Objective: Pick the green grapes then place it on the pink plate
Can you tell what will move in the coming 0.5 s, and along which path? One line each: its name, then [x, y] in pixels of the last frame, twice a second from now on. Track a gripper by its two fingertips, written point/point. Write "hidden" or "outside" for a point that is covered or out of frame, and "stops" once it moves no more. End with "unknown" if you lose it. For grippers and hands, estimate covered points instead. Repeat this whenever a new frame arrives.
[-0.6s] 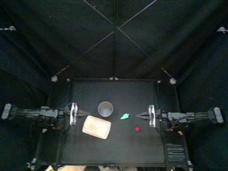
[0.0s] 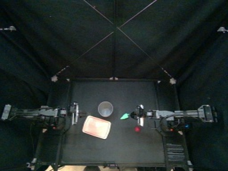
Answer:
right gripper: [130, 116]/[130, 115] [124, 118]/[126, 113]

